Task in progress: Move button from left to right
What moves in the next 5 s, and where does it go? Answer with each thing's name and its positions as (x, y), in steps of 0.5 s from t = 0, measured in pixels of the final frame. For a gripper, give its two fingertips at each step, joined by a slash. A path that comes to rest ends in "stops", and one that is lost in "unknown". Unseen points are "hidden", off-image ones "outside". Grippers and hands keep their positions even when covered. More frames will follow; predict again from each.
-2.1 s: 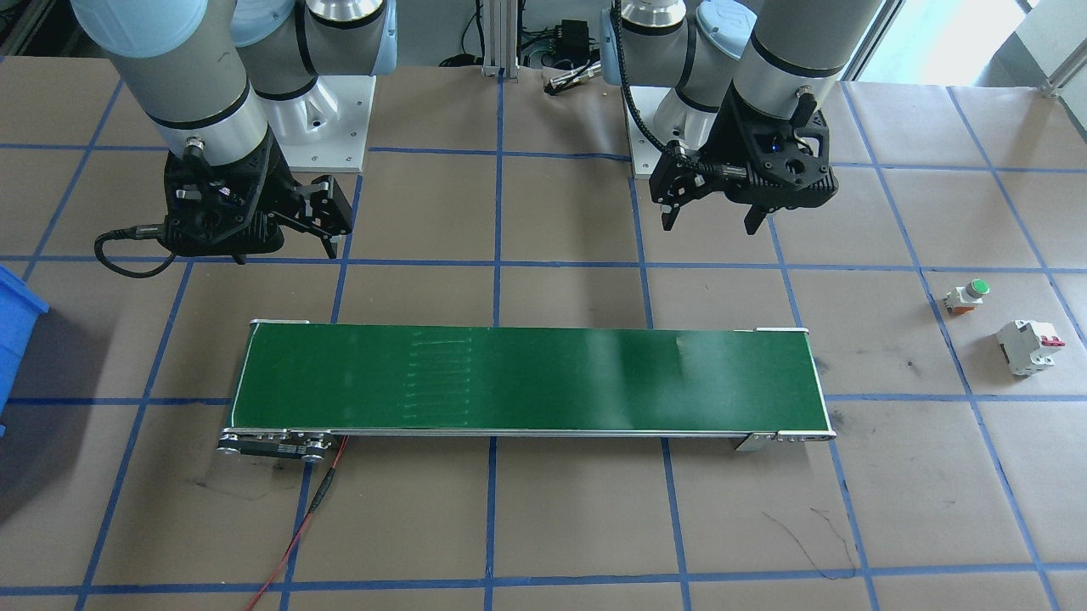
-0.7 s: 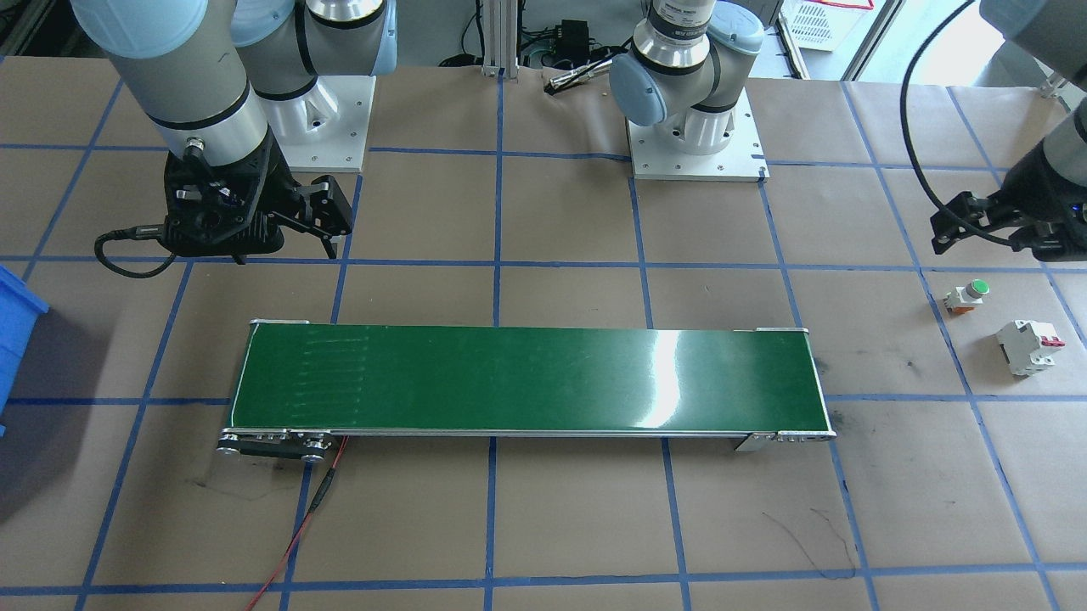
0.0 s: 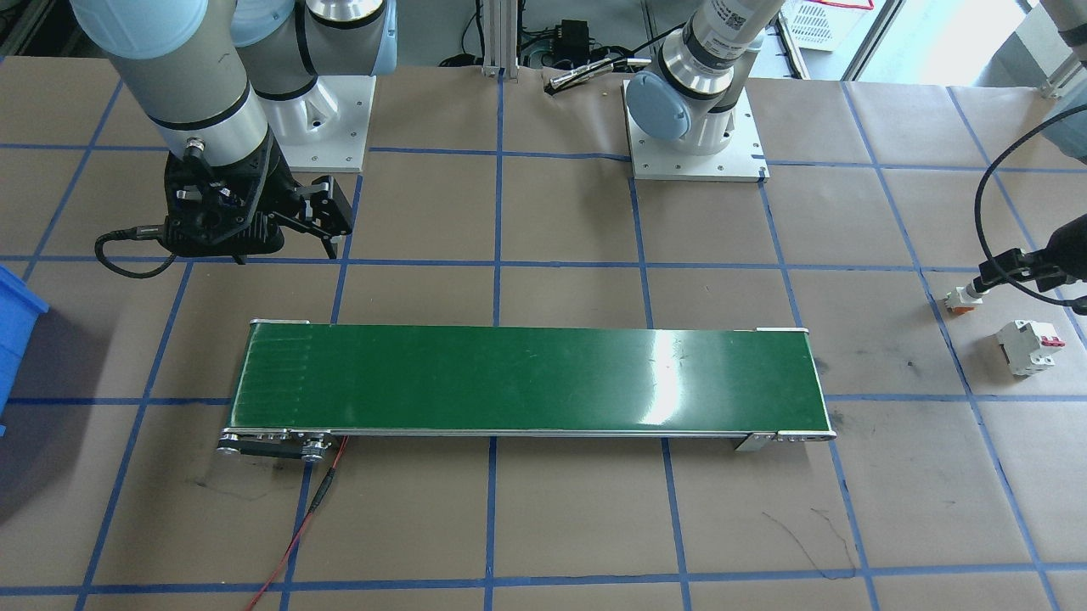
green push button with white and orange base: (966, 297) (966, 297) (966, 297) (966, 297) (967, 296) (975, 285) (982, 274) (977, 273) (901, 324) (826, 374) (783, 386)
right gripper: (968, 294)/(1043, 294) (953, 295)/(1022, 296) (943, 295)/(1006, 297) (944, 293)/(1003, 297) (945, 291)/(1001, 296) (954, 281)/(1006, 286) (963, 271)/(1011, 275) (958, 271)/(1004, 274) (884, 322)/(928, 324) (809, 373)/(852, 374) (767, 363)/(820, 366)

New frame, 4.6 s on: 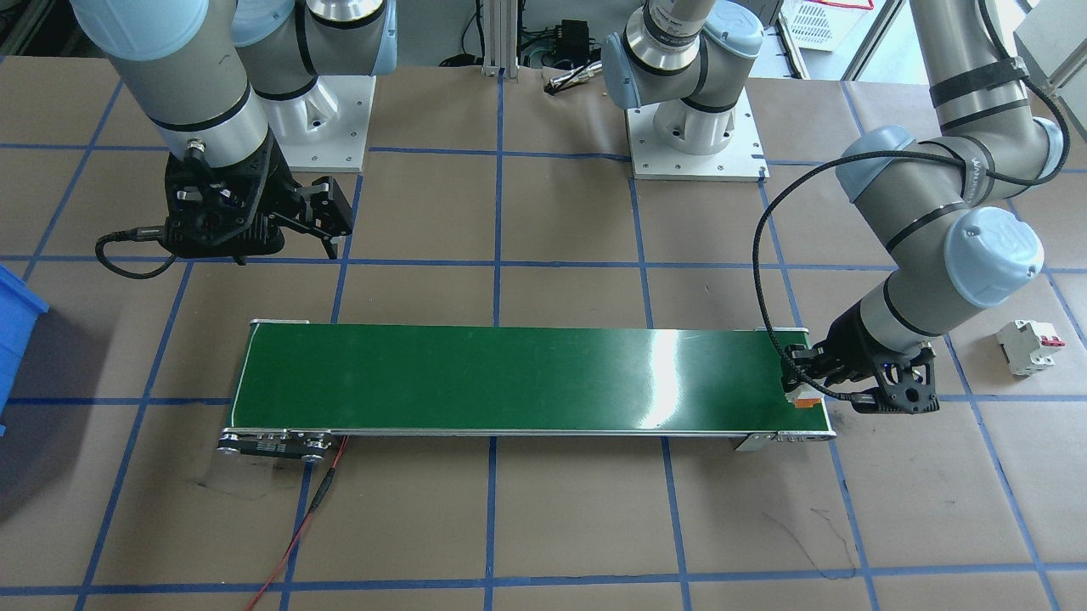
green push button with white and orange base: (805, 389) (774, 384) (744, 380) (707, 378) (664, 378) (621, 378) (579, 377) (536, 377) (492, 377) (450, 377) (408, 377)
left gripper: (333, 258)/(241, 263) (333, 258)/(241, 263) (333, 258)/(241, 263) (332, 263)/(241, 268) (330, 272)/(240, 275) (350, 303)/(263, 307) (374, 339)/(290, 342) (395, 369)/(313, 372) (398, 373)/(318, 374) (404, 381)/(332, 380) (410, 388)/(346, 386)
right gripper: (788, 387)/(831, 389) (759, 353)/(815, 357) (730, 319)/(800, 325) (727, 281)/(805, 287) (746, 240)/(826, 246) (759, 240)/(839, 245) (770, 247)/(851, 251) (780, 251)/(862, 254) (784, 243)/(868, 244) (793, 246)/(877, 244) (801, 248)/(886, 244)

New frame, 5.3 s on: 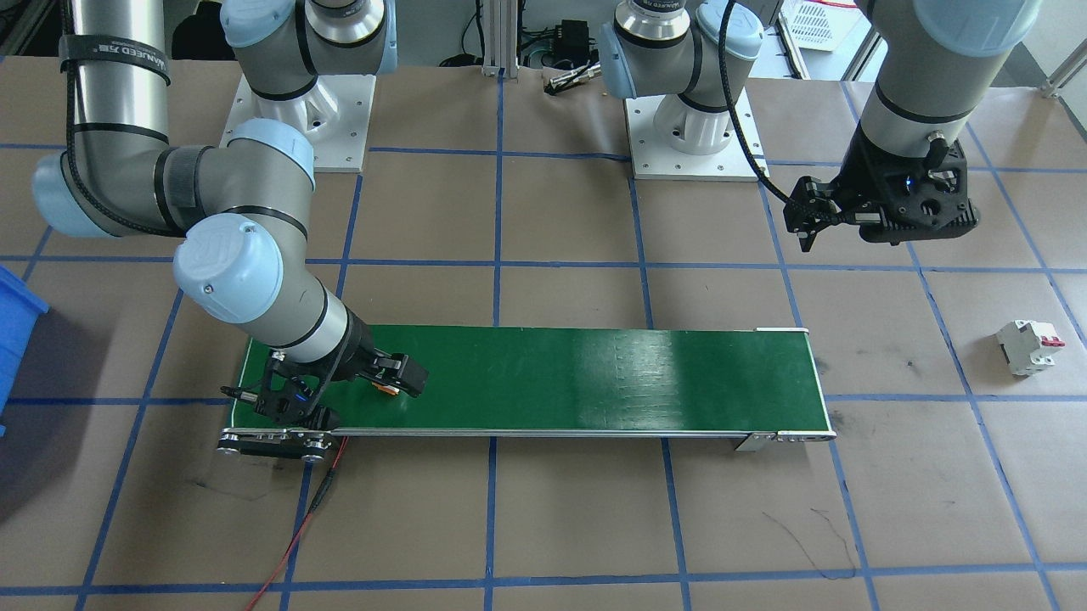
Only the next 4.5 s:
green push button with white and orange base: (387, 377) (315, 377) (243, 378) hidden hidden hidden hidden hidden hidden hidden
left gripper: (413, 392)/(353, 389) (339, 390)/(284, 388) (265, 388)/(214, 387) outside outside outside outside outside outside (37, 217)/(0, 217)
right gripper: (805, 249)/(890, 244) (786, 256)/(870, 253) (767, 262)/(851, 261) (748, 264)/(832, 265) (728, 264)/(812, 265) (707, 263)/(792, 265) (705, 257)/(791, 260) (707, 262)/(793, 265) (708, 268)/(795, 270) (710, 273)/(797, 275)

